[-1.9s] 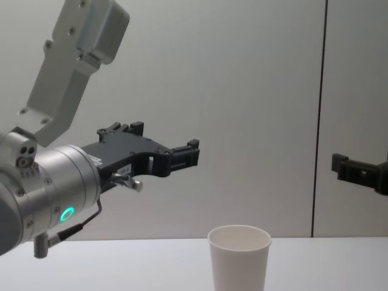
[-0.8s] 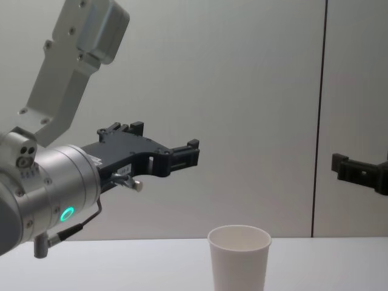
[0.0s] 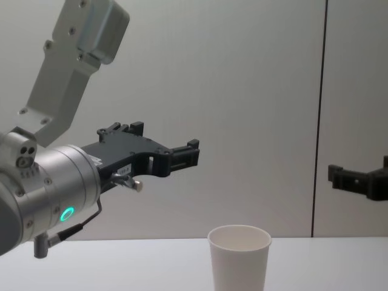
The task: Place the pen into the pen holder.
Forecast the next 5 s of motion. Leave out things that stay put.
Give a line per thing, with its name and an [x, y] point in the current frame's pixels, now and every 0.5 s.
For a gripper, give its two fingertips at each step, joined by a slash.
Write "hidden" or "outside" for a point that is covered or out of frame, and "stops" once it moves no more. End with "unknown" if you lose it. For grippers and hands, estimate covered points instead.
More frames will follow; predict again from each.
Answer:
right gripper: [332, 171]/[387, 161] [326, 201]/[380, 190] [326, 233]/[376, 223] [325, 265]/[372, 255] outside outside outside outside outside outside [344, 217]/[356, 211]

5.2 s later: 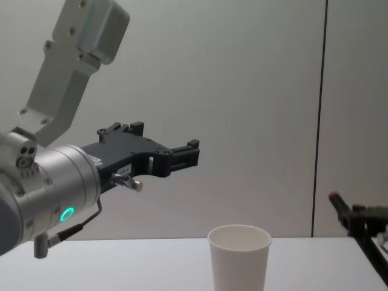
black marker with red ends: [363, 243] [332, 196] [301, 157] [275, 159] [255, 169] [242, 178] [237, 205] [234, 245] [235, 253] stops
right gripper: [344, 217]/[356, 211] [315, 170]/[327, 164] [286, 132]/[298, 125] [262, 135]/[274, 128] [242, 146]/[253, 139] [228, 156]/[239, 149] [218, 163]/[238, 155] [208, 168]/[243, 158] [213, 164]/[257, 153] [249, 152]/[296, 144] [286, 151]/[335, 146]

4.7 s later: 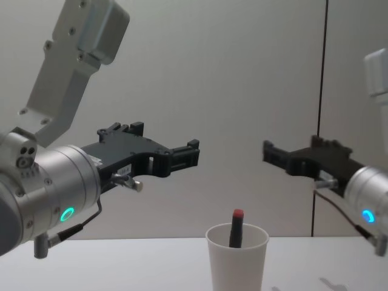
left gripper: [138, 126]/[194, 144] [138, 126]/[194, 144] [138, 126]/[194, 144] [137, 136]/[192, 153] [136, 154]/[191, 168] [137, 194]/[191, 206] [144, 238]/[196, 249] [153, 273]/[202, 284] outside outside outside
right gripper: [267, 147]/[315, 141] [298, 154]/[348, 149] [330, 162]/[381, 158] [340, 165]/[387, 162] [345, 167]/[387, 165] stops

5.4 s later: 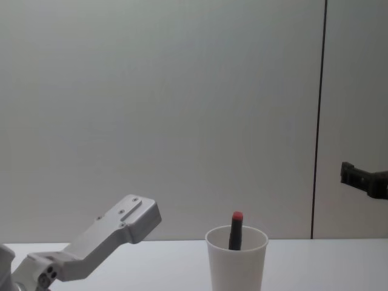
black ballpoint pen: hidden hidden hidden [140, 281] [109, 248] [96, 195] [115, 154] [153, 127] [185, 108] [200, 98] [204, 94]
left gripper: outside outside outside outside [97, 253]/[107, 258] [82, 202]/[94, 207] [99, 162]/[111, 167] [136, 136]/[148, 142] [167, 118]/[179, 124] [181, 109]/[194, 115] [185, 106]/[197, 112]
right gripper: [346, 168]/[387, 165] [346, 168]/[387, 165] [346, 168]/[387, 165] [346, 168]/[387, 165] [346, 168]/[387, 165] [346, 168]/[387, 165] [346, 168]/[387, 165] [346, 168]/[387, 165] [346, 168]/[387, 165] [344, 168]/[387, 165] [329, 160]/[379, 157]

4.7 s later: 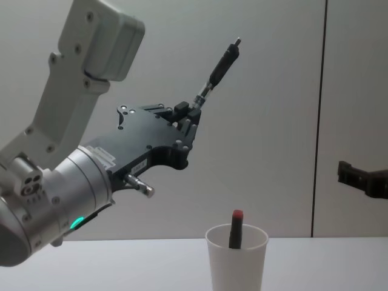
right gripper: [343, 167]/[387, 164] [319, 155]/[372, 152] [286, 128]/[334, 129] [256, 103]/[300, 107] [245, 74]/[288, 82] [248, 49]/[290, 62] [247, 42]/[289, 59] [240, 44]/[285, 64] [234, 46]/[280, 70] [229, 49]/[275, 75] [225, 51]/[270, 78]

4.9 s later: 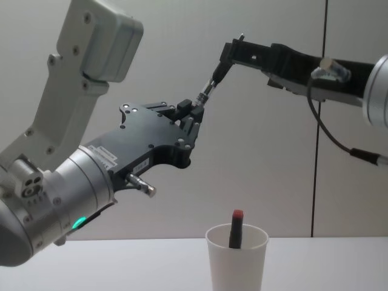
black ballpoint pen: [206, 92] [206, 92] [206, 92] [206, 92] [208, 91] [212, 88] [214, 85] [226, 84] [240, 87] [245, 101] [244, 126]
left gripper: [187, 104]/[199, 110] [187, 104]/[199, 110] [187, 104]/[199, 110] [187, 104]/[199, 110] [186, 103]/[201, 111] [182, 100]/[207, 114] [173, 94]/[218, 120] [168, 93]/[222, 123] stops
right gripper: [226, 52]/[271, 79] [222, 48]/[269, 76] [216, 50]/[256, 73] [224, 52]/[242, 63] [228, 49]/[237, 55] [230, 43]/[237, 48] [233, 40]/[239, 46] [241, 41]/[248, 46] [252, 47]/[258, 51] [252, 64]/[258, 66] [248, 92]/[253, 91]

